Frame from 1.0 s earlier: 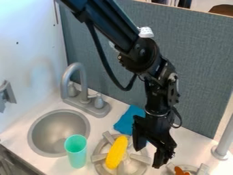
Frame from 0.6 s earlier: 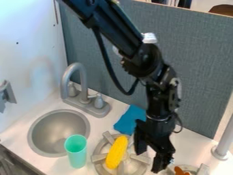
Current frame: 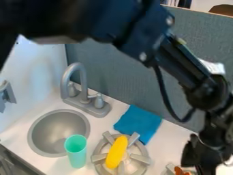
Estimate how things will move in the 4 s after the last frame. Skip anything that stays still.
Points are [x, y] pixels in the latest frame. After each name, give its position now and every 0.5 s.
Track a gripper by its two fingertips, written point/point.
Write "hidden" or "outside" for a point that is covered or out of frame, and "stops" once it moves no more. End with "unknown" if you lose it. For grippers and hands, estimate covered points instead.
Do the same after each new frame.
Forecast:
brown and white plush toy: [183, 173] [183, 173] [182, 174] hidden [173, 172] [159, 173] hidden hidden hidden
black robot gripper: [186, 165]/[206, 174] outside outside outside [180, 172]/[195, 174] [165, 172]/[178, 174] outside outside outside

